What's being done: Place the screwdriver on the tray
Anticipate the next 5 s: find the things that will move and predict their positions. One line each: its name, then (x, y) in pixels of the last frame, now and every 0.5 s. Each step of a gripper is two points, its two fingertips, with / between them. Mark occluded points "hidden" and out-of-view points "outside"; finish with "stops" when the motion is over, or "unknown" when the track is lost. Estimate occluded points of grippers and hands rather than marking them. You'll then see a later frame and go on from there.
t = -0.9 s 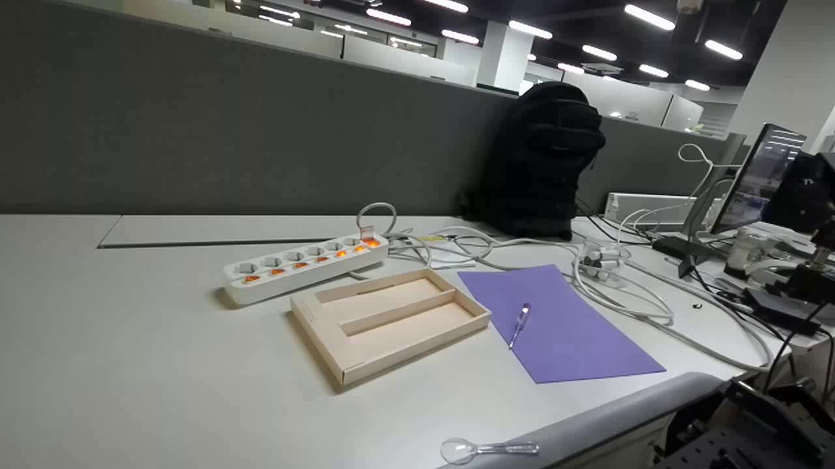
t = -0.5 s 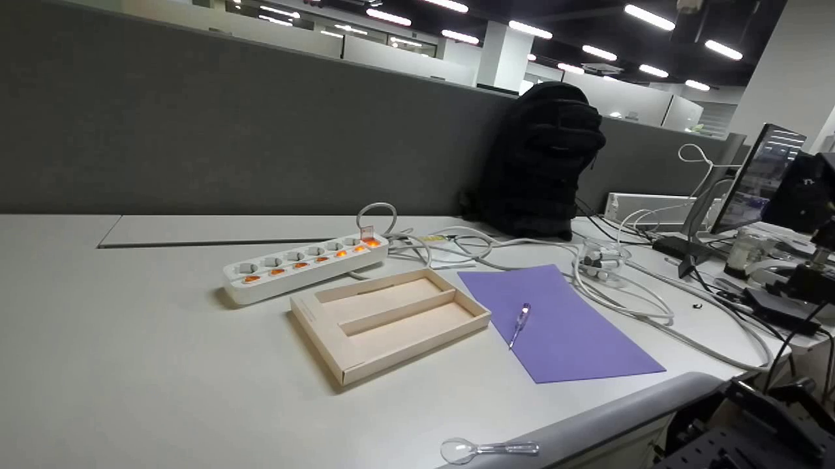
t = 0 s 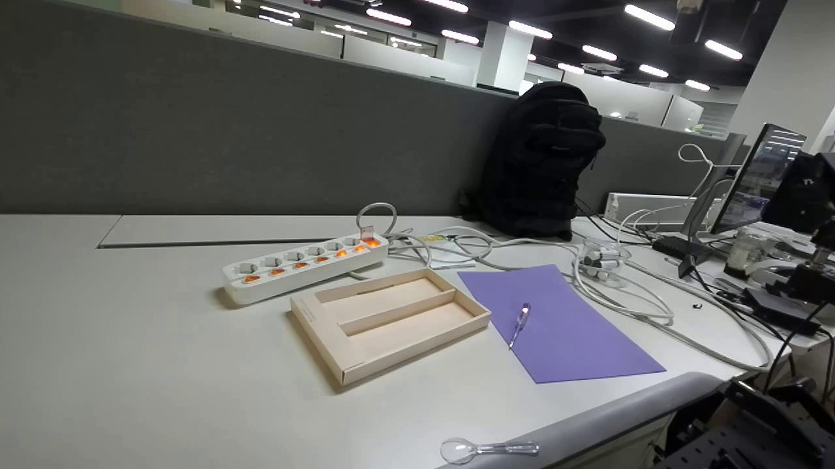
black two-finger gripper: outside (691, 52)/(738, 61) (661, 116)/(717, 118) (608, 150)/(673, 161) (575, 153)/(644, 169) (559, 177)/(627, 192) (532, 222)/(597, 239) (523, 247)/(583, 264) (513, 271)/(569, 288) (510, 281)/(565, 298) (508, 291)/(561, 307)

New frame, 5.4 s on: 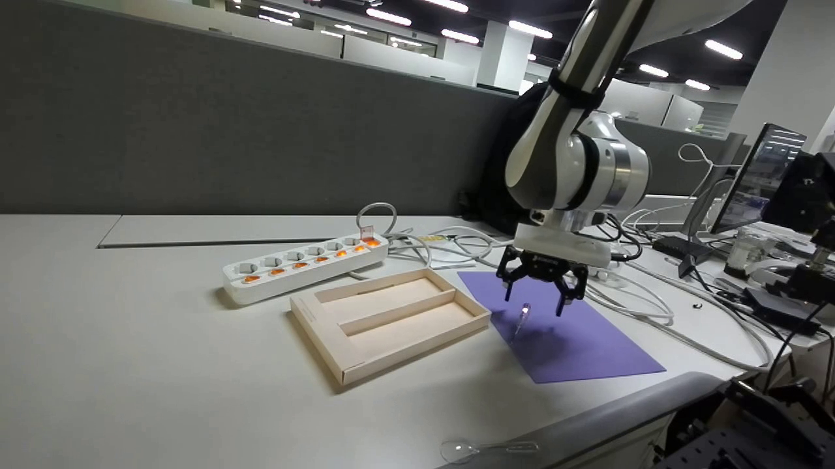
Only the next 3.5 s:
small clear-handled screwdriver: (519, 324) (519, 324) (506, 310) (491, 295) (478, 285) (470, 289) (462, 293) (457, 296)
black two-finger gripper: (506, 300)/(558, 315) (510, 312)/(542, 321) (498, 299)/(522, 307) (486, 285)/(502, 291) (474, 276)/(485, 280) (468, 280)/(478, 284) (461, 284)/(470, 289) (457, 287)/(466, 292)

